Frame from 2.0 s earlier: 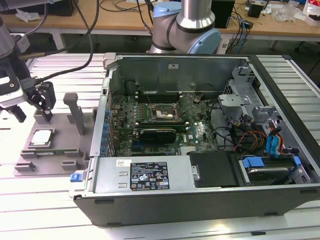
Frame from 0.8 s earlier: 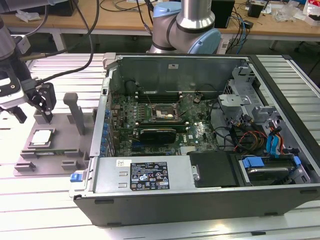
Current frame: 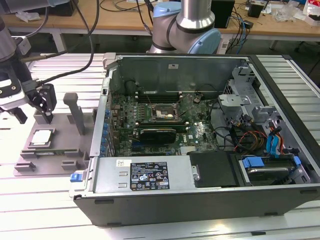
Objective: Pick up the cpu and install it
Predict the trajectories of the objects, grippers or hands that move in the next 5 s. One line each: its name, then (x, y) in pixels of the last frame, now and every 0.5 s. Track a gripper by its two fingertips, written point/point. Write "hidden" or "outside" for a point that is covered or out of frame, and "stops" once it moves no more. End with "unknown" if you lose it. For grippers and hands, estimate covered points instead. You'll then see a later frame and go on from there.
gripper: (54, 124)/(31, 125) (52, 126)/(29, 127) (52, 126)/(30, 128) (53, 128)/(31, 130) (54, 130)/(32, 131) (56, 133)/(34, 134) (57, 135)/(36, 136) (58, 137)/(37, 138) stops

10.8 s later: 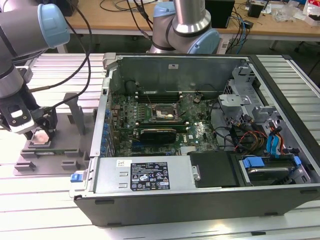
silver square CPU: (42, 136) (41, 136) (41, 136) (41, 136) (41, 136) (41, 136) (40, 136) (39, 134) (37, 132) (36, 130) (34, 128)
gripper: (55, 138)/(36, 140) (55, 139)/(36, 141) (55, 140)/(36, 141) (55, 140)/(37, 141) (54, 140)/(38, 142) (54, 140)/(38, 142) (54, 139)/(38, 141) (53, 138)/(36, 139) (52, 136)/(35, 137) (51, 134)/(34, 136) (50, 133)/(33, 135)

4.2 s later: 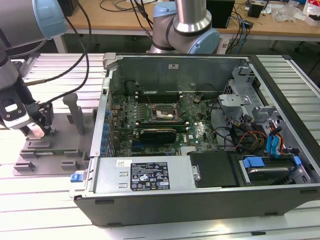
silver square CPU: (37, 130) (35, 129) (34, 128) (33, 127) (32, 126) (31, 125) (30, 124) (30, 122) (29, 121) (28, 120) (26, 118)
gripper: (51, 135)/(34, 137) (50, 134)/(33, 135) (49, 133)/(32, 134) (49, 131)/(32, 133) (48, 130)/(31, 131) (47, 129)/(30, 130) (46, 128)/(29, 129) (46, 127)/(28, 128) (45, 126)/(27, 127) (45, 125)/(27, 126) (44, 124)/(26, 125)

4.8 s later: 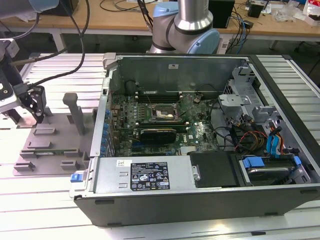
silver square CPU: (27, 119) (24, 116) (21, 112) (18, 108) (16, 106) (13, 102) (9, 97) (6, 92) (3, 89) (3, 85) (2, 81)
gripper: (44, 124)/(26, 125) (43, 123)/(25, 124) (40, 118)/(21, 120) (38, 115)/(18, 116) (35, 111)/(15, 112) (33, 107)/(13, 109) (30, 103)/(9, 104) (27, 100)/(6, 101) (25, 96)/(3, 97) (21, 90)/outside (17, 84)/outside

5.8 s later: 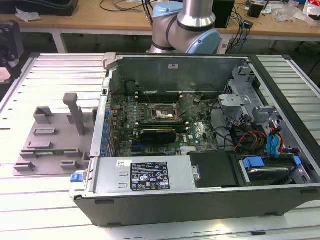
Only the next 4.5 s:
silver square CPU: (1, 74) (9, 75) (17, 75) (25, 75) (34, 75) (42, 75) (49, 75) (57, 75) (65, 75) (71, 75)
gripper: (23, 84)/(0, 85) (32, 84)/(9, 85) (40, 84)/(18, 85) (48, 83)/(26, 85) (55, 83)/(33, 85) (60, 83)/(38, 84) (68, 83)/(46, 84) (76, 83)/(54, 84) (82, 83)/(60, 84) (90, 83)/(69, 84)

